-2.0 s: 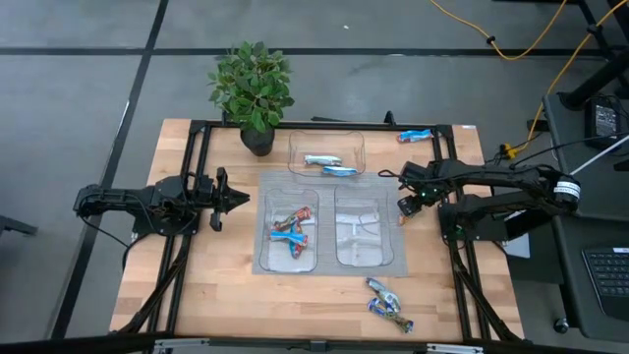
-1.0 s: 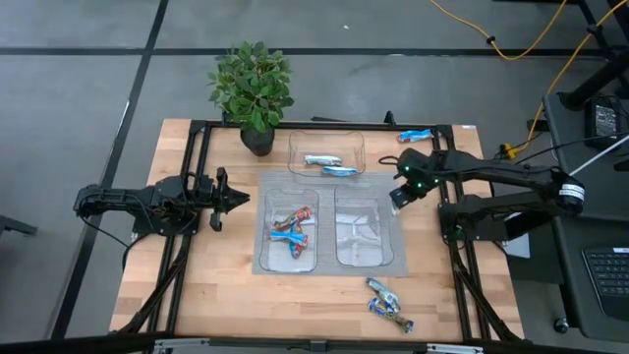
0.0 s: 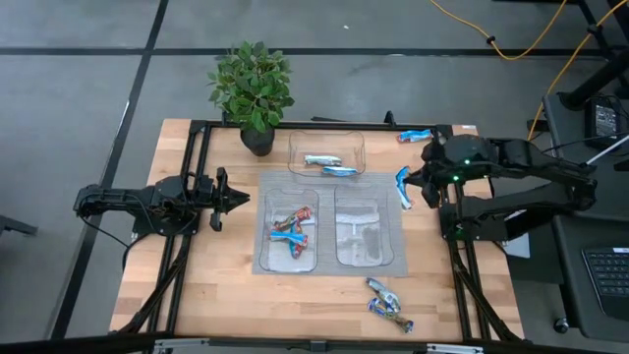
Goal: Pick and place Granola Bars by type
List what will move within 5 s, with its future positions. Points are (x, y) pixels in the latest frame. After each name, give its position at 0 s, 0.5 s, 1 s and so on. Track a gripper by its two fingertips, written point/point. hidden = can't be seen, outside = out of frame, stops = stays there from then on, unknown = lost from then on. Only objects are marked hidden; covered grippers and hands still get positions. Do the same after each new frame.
blue and white granola bar: (402, 188) (397, 193) (388, 187) (360, 168) (341, 131) (331, 132) (330, 141) (337, 151) (340, 155) stops
robot's right gripper: (404, 181)/(404, 181) (396, 185)/(396, 185) (387, 179)/(387, 178) (360, 164)/(360, 164) (341, 117)/(342, 117) (331, 128)/(331, 127) (333, 138)/(333, 138) (339, 149)/(340, 149) (338, 153)/(342, 148) (339, 152)/(344, 144) (351, 150)/(357, 141)

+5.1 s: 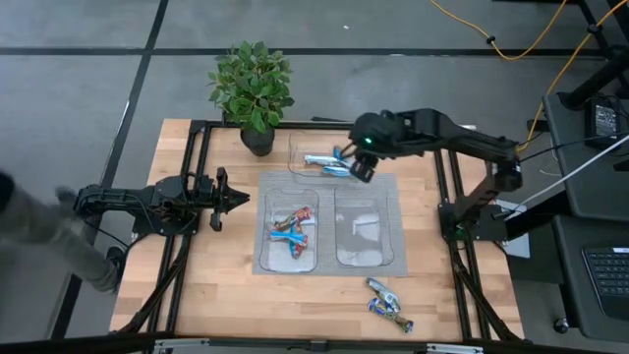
robot's right gripper: (356, 155)/(362, 145) (378, 181)/(382, 170) (395, 230)/(395, 217) (420, 279)/(418, 264) (413, 296)/(411, 281) (391, 296)/(395, 283) (382, 307)/(394, 290) (376, 292)/(391, 280) (378, 295)/(392, 281) (382, 294)/(390, 286) (381, 297)/(381, 297)

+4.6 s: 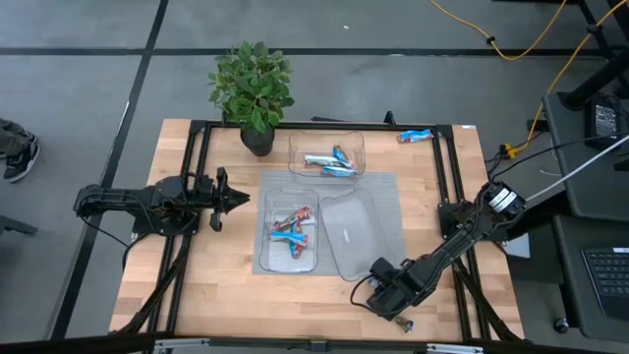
silver and blue granola bar: (383, 293) hidden hidden (396, 292) (389, 280) (379, 245) (371, 201) (364, 207) (356, 213) (351, 216) hidden
robot's right gripper: (382, 294)/(388, 288) (384, 295)/(384, 295) (405, 299)/(405, 299) (402, 298)/(402, 297) (392, 282)/(393, 282) (379, 243)/(379, 242) (372, 200)/(372, 200) (357, 199)/(357, 199) (357, 213)/(357, 213) (350, 224)/(350, 224) (355, 230)/(355, 230)

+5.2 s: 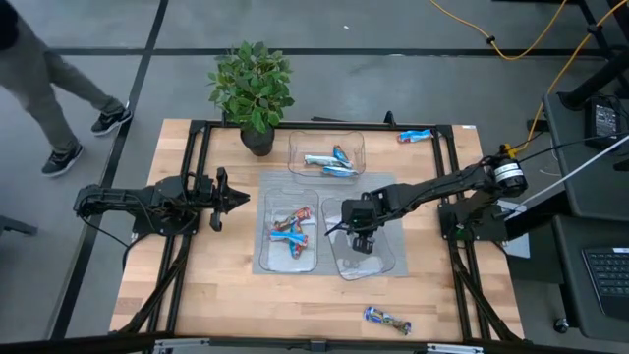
robot's right gripper: (355, 231)/(355, 231) (352, 234)/(354, 226) (361, 249)/(366, 239) (373, 278)/(379, 267) (384, 301)/(390, 291) (379, 322)/(386, 312) (378, 325)/(390, 310) (378, 323)/(390, 307) (386, 316)/(389, 312) (397, 328)/(398, 326) (395, 311)/(396, 309)

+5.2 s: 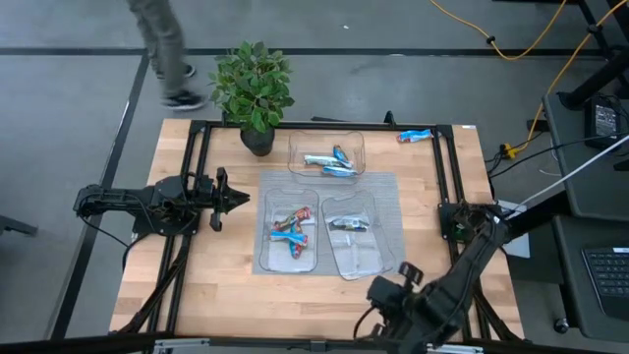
blue, green and brown granola bar: hidden hidden hidden hidden (366, 203) (363, 228) (360, 234) (357, 236) (354, 238) stops
robot's right gripper: (381, 302)/(382, 300) (348, 255)/(348, 252) (337, 215)/(338, 212) (363, 172)/(364, 169) (356, 202)/(357, 200) (354, 229)/(355, 227) (354, 236)/(355, 234) (353, 237)/(354, 235) (352, 240)/(354, 231) (345, 218)/(347, 207) (347, 176)/(352, 166)

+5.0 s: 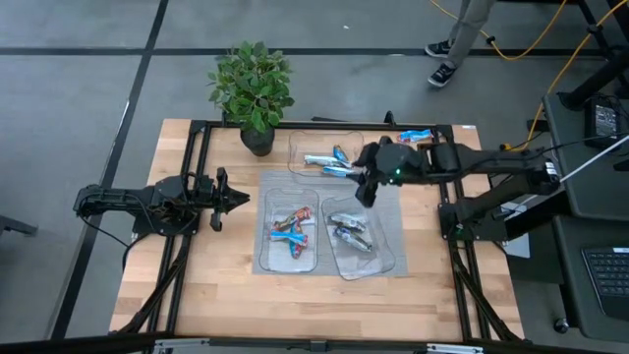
robot's right gripper: (347, 176)/(352, 166) (369, 148)/(378, 142) (389, 124)/(399, 119) (394, 120)/(403, 115) (395, 135)/(408, 125) (401, 141)/(412, 130) (400, 141)/(412, 131) (401, 146)/(408, 140) (406, 147)/(408, 145) (402, 131)/(404, 129) (398, 132)/(400, 130)

